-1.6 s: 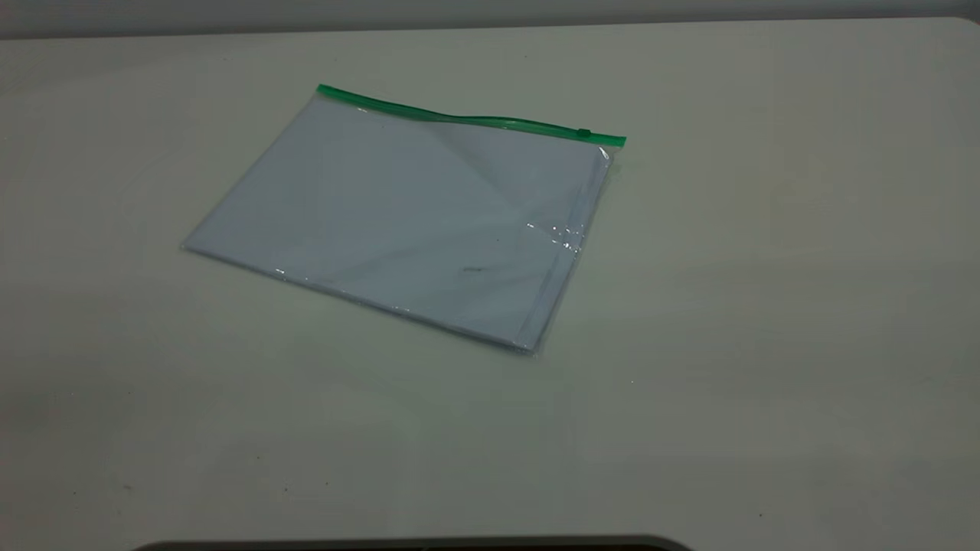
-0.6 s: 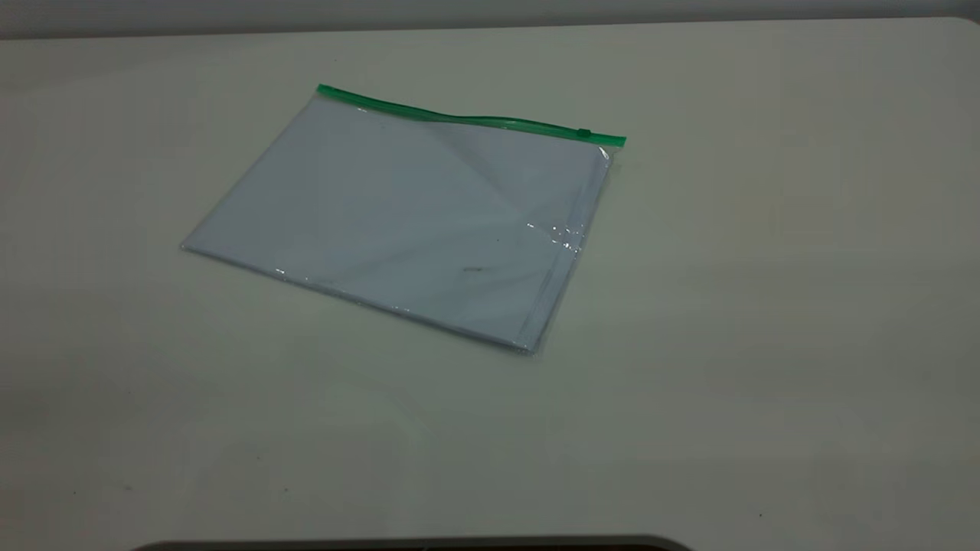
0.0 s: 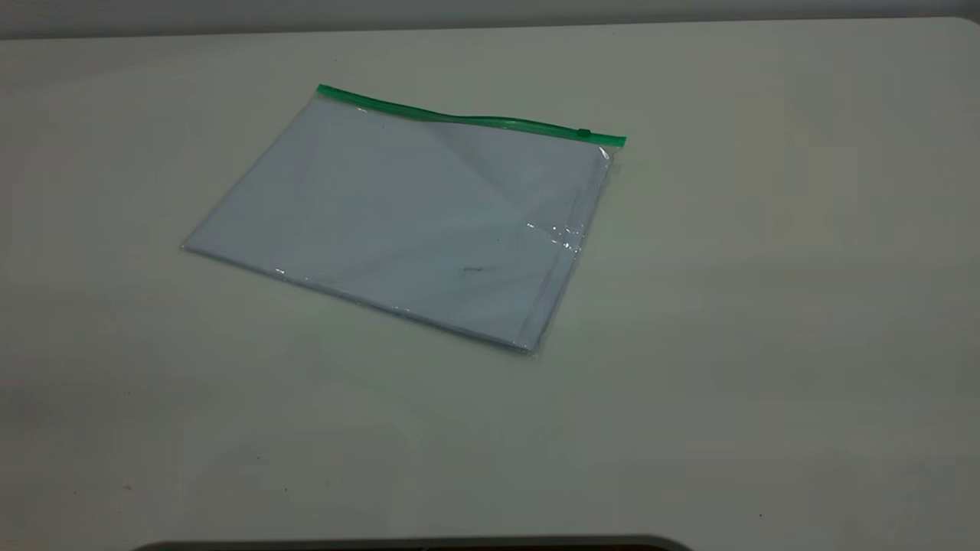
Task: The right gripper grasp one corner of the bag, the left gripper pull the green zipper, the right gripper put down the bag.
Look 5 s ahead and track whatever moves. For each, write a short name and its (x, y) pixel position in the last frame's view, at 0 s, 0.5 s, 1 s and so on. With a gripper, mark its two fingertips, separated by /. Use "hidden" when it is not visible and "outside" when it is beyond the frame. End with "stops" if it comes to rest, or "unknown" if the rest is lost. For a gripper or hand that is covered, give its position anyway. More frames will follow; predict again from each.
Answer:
robot's right gripper: outside outside outside outside (868, 44)/(936, 39) (682, 112)/(731, 104) (610, 147)/(648, 144) (591, 177)/(627, 179) (562, 156)/(593, 163) (557, 165)/(584, 172) (554, 163)/(566, 168)

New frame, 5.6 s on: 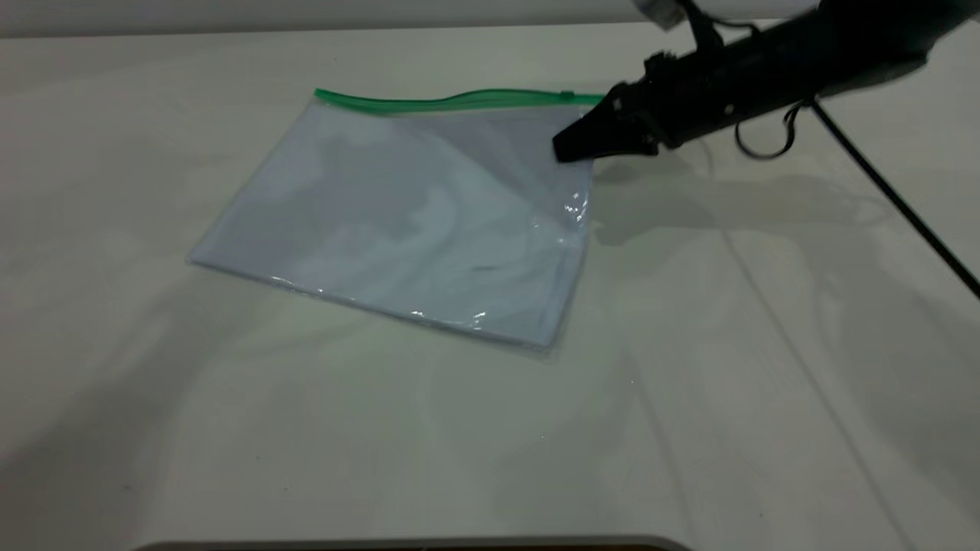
clear plastic bag with green zipper: (420, 211) (443, 212) (435, 217) (420, 215) (405, 208) (409, 202) (426, 197) (441, 191) (462, 181) (507, 169) (519, 166)
robot's left gripper: outside outside (498, 40)/(505, 73) (521, 45)/(517, 84) (524, 40)/(520, 81) (526, 42)/(522, 78) (527, 57)/(527, 61) (513, 47)/(513, 50) (476, 59)/(476, 62) (399, 73)/(399, 77) (336, 81)/(336, 84)
robot's right gripper: (561, 151)/(562, 151) (574, 136)/(575, 136) (570, 160)/(572, 159) (554, 143)/(556, 142) (525, 117)/(526, 116) (516, 124)/(518, 122) (531, 109)/(532, 108) (559, 74)/(561, 74) (579, 59)/(581, 59) (635, 36)/(637, 35) (655, 31)/(656, 31)

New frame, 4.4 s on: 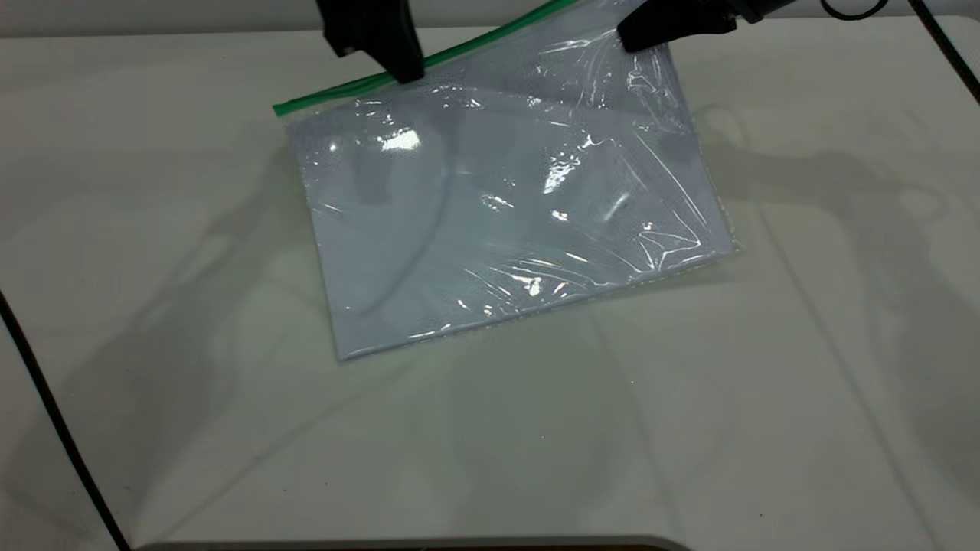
clear plastic bag with green zipper: (504, 170) (516, 167) (528, 163) (540, 173) (552, 190) stops
robot's left gripper: (413, 70)/(412, 73) (348, 80)/(347, 83) (330, 82)/(330, 85) (321, 76)/(320, 98) outside outside outside outside outside outside outside
robot's right gripper: (631, 37)/(633, 36) (653, 31)/(655, 31) (659, 31)/(661, 31) (676, 26)/(701, 23) outside outside outside outside outside outside outside

